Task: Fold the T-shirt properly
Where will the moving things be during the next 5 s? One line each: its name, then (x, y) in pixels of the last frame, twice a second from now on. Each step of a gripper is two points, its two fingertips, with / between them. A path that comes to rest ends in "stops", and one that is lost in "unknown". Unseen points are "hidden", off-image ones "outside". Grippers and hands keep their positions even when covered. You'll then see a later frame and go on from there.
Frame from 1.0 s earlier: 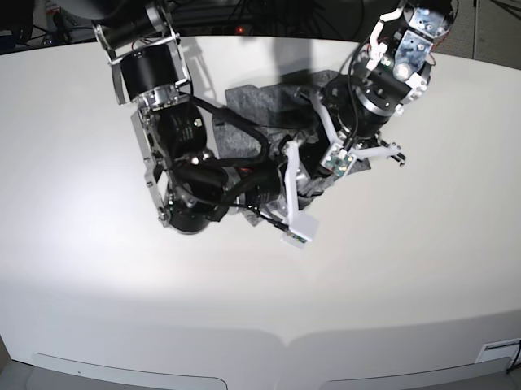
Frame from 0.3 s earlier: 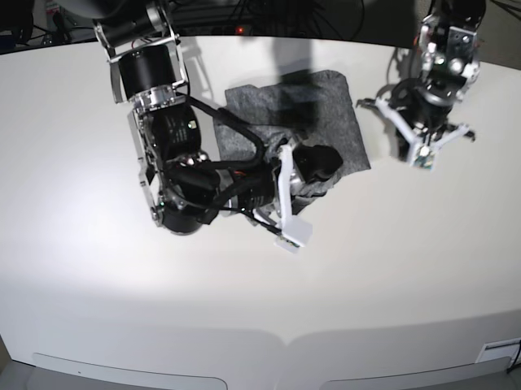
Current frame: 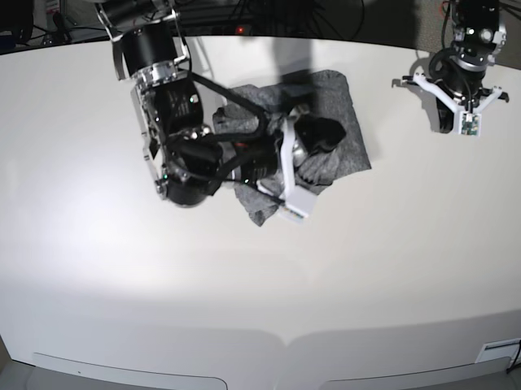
grey T-shirt: (293, 137) (297, 133) (301, 128) (304, 125) (302, 145) (304, 142) (305, 138) stops
robot's left gripper: (431, 130)/(431, 130) (427, 124)/(427, 124) (427, 125)/(426, 125) (350, 115)/(349, 115) (323, 101)/(323, 101) (350, 158)/(350, 158) (363, 168)/(363, 168) (353, 126)/(352, 126) (351, 104)/(350, 104) stops
robot's right gripper: (355, 149)/(354, 150) (384, 88)/(383, 90) (435, 95)/(427, 129) (312, 193)/(312, 193) (283, 186)/(282, 186) (277, 120)/(276, 120) (293, 133)/(292, 133) (277, 188)/(268, 197) (278, 182)/(273, 186) (279, 194)/(279, 194) (285, 191)/(270, 204)

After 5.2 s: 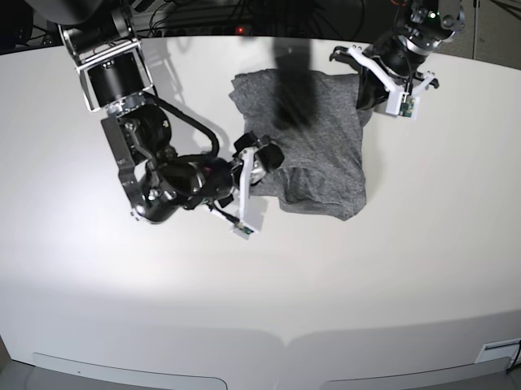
grey T-shirt: (305, 138) (305, 138) (300, 144) (294, 157) (294, 157) (291, 162) stops
robot's left gripper: (351, 105)/(351, 105) (353, 103)/(353, 103) (353, 104)/(353, 103) (357, 103)/(357, 103) (357, 103)/(357, 103) (357, 103)/(357, 103) (357, 103)/(357, 103) (359, 108)/(358, 108) (419, 81)/(418, 81) (426, 19)/(426, 19) outside
robot's right gripper: (287, 169)/(272, 186) (286, 170)/(279, 176) (275, 195)/(273, 197) (275, 220)/(272, 222) (279, 219)/(273, 224) (265, 237)/(264, 238) (271, 232)/(256, 246) (217, 268)/(205, 274) (126, 192)/(125, 192) (126, 56)/(125, 56) outside

